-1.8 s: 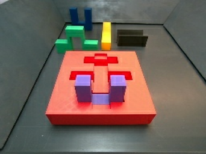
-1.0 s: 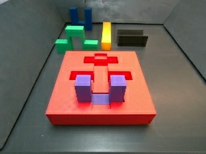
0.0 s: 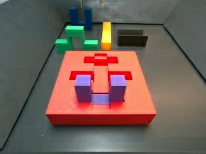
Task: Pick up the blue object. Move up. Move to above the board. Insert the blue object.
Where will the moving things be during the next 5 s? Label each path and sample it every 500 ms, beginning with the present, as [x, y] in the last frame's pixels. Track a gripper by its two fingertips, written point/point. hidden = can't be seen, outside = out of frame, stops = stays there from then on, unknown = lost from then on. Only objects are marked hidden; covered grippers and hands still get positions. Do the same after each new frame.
gripper: [100, 8]/[83, 7] [99, 10]/[82, 9] [98, 14]/[82, 12] [98, 16]/[81, 14] [94, 14]/[86, 13] [94, 15]/[86, 14] [94, 15]/[86, 14] [93, 8]/[85, 8] outside outside outside

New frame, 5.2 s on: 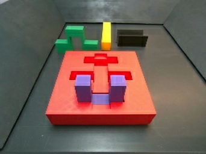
blue U-shaped block: hidden hidden hidden [99, 1] [103, 9] [110, 24] [112, 33] [108, 35] [106, 41] [103, 45] [100, 47]
gripper: outside outside outside outside outside [132, 15]/[116, 15] [132, 26]/[118, 26] [129, 27]/[114, 28] [126, 34]/[112, 34] [123, 38]/[109, 38] [119, 39]/[105, 40]

